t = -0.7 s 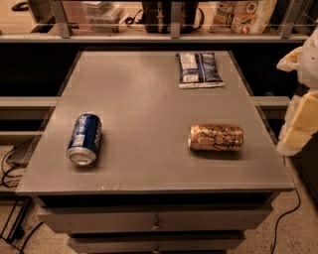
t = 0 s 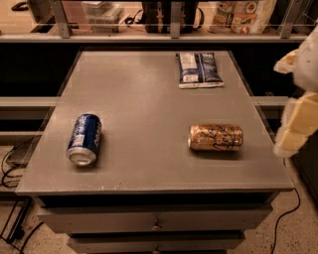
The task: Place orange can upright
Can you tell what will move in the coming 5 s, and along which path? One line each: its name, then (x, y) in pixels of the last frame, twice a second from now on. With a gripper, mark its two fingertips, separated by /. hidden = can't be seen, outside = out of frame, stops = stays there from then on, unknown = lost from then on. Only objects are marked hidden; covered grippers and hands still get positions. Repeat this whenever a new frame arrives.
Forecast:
orange can: (216, 137) (216, 137) (216, 137) (216, 137) (216, 137) (216, 137) (215, 135) (214, 129) (210, 118) (204, 108) (191, 108)
robot gripper: (283, 153)/(276, 68) (259, 156)/(249, 74) (235, 159)/(221, 80) (220, 162)/(208, 86) (214, 167)/(205, 94) (214, 163)/(206, 108) (212, 152)/(210, 126) (210, 146)/(208, 119) (206, 133)/(203, 105) (201, 123)/(197, 93) (189, 123)/(187, 89)

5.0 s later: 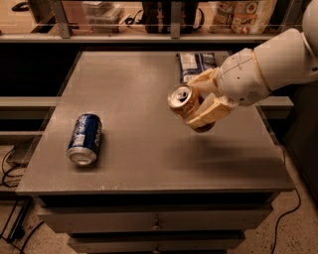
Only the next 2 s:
orange can: (191, 108) (180, 107) (174, 110) (170, 116) (167, 122)
robot gripper: (189, 123)/(187, 89) (175, 121)/(179, 89) (168, 124)/(174, 93) (165, 128)/(171, 99) (161, 133)/(168, 105)

